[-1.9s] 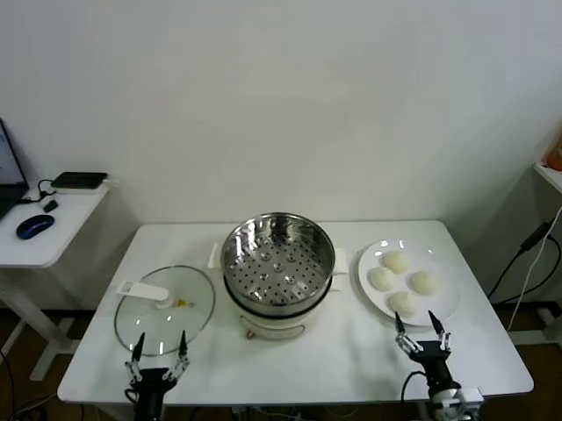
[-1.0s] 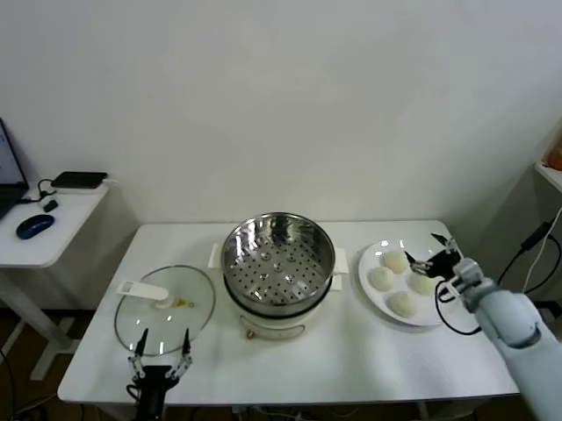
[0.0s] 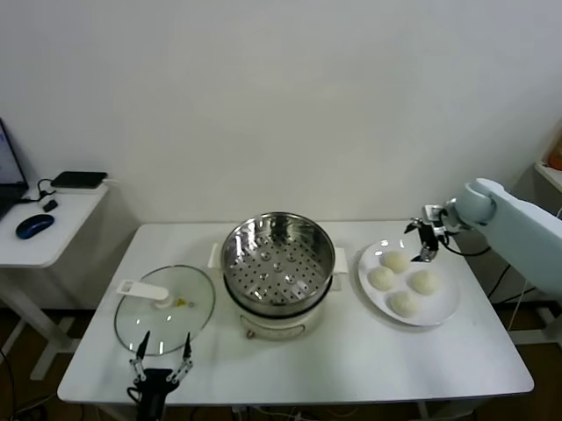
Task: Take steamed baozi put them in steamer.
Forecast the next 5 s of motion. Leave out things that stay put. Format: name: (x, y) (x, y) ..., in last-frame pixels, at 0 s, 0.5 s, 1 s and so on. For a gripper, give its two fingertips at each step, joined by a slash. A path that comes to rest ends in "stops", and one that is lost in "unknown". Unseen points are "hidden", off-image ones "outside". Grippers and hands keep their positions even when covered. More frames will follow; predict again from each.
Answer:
white baozi: (395, 261) (395, 261) (395, 261) (395, 261) (396, 261) (398, 235) (361, 206) (301, 211) (276, 233) (277, 240) (277, 242)
robot's right gripper: (407, 232)/(413, 260) (401, 239)/(409, 264) (396, 243)/(403, 268) (395, 246)/(401, 270) (397, 247)/(401, 267) (396, 219)/(403, 238) (349, 190)/(365, 209) (283, 203)/(305, 216) (267, 226)/(290, 234) (265, 231)/(291, 238) (285, 208)/(315, 223)

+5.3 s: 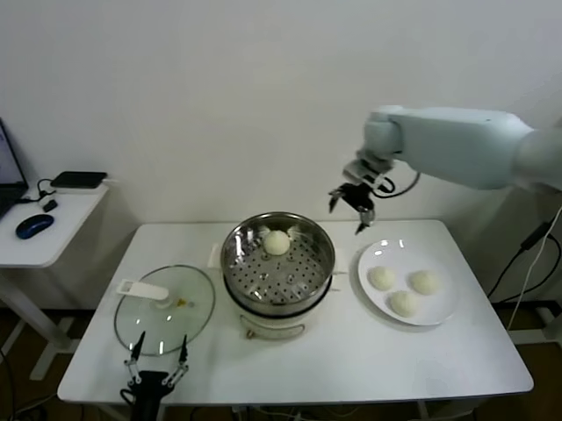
white baozi: (381, 278) (381, 278) (381, 278) (381, 277) (381, 274) (367, 254) (325, 234) (269, 238) (248, 255) (247, 264) (246, 266)
robot's right gripper: (340, 211)/(363, 235) (380, 242)/(392, 269) (385, 255)/(393, 281) (382, 261)/(388, 285) (384, 262)/(388, 281) (377, 240)/(381, 259) (325, 215)/(330, 238) (266, 222)/(269, 245) (249, 240)/(251, 261) (249, 245)/(251, 270) (289, 229)/(297, 258)

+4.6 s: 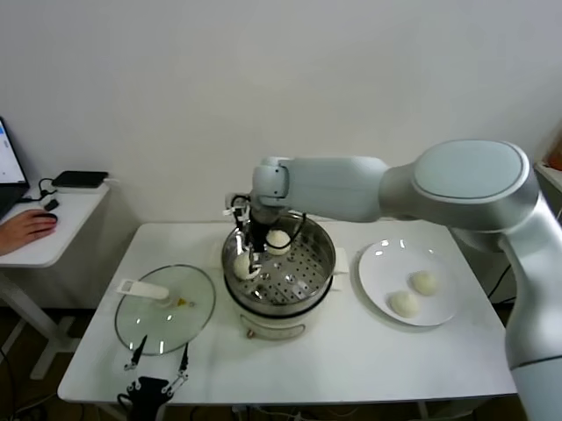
white baozi: (403, 303) (403, 303) (403, 303) (403, 303) (403, 303) (402, 303) (391, 282) (339, 251) (288, 266) (270, 284) (270, 285)
robot's right gripper: (249, 242)/(252, 270) (308, 228)/(319, 257) (396, 246)/(410, 275) (413, 274)/(426, 304) (405, 282)/(415, 310) (405, 288)/(412, 312) (396, 278)/(403, 295) (347, 228)/(360, 246) (284, 254)/(305, 265) (262, 274)/(284, 281) (260, 274)/(292, 283)

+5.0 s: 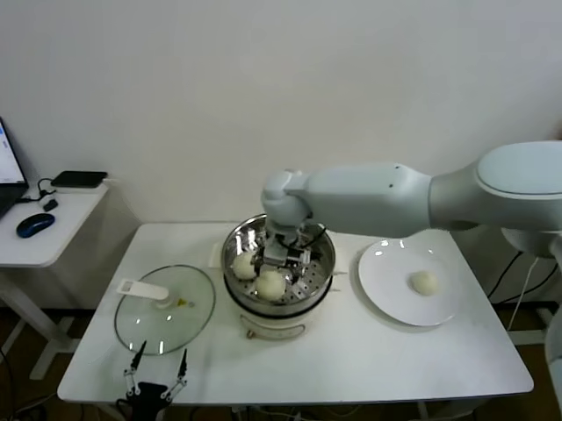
white baozi: (424, 282) (424, 282) (424, 282) (424, 282) (424, 282) (423, 279) (420, 271) (370, 252) (326, 239) (305, 254) (302, 262)
robot's left gripper: (145, 338)/(184, 345) (148, 339)/(186, 347) (152, 340)/(190, 348) (153, 342)/(190, 351) stops
robot's right gripper: (260, 274)/(292, 283) (320, 230)/(348, 251) (401, 227)/(420, 253) (420, 251)/(436, 277) (425, 260)/(438, 286) (422, 266)/(434, 291) (423, 267)/(429, 280) (385, 231)/(391, 246) (331, 224)/(336, 242) (307, 239)/(312, 257) (303, 246)/(309, 268)

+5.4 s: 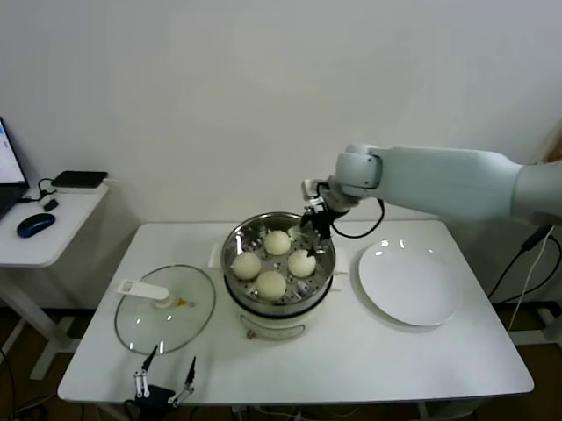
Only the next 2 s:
robot's right gripper: (305, 230)/(312, 260) (304, 208)/(297, 240) (333, 204)/(313, 232) (376, 227)/(345, 245) (416, 287)/(381, 293)

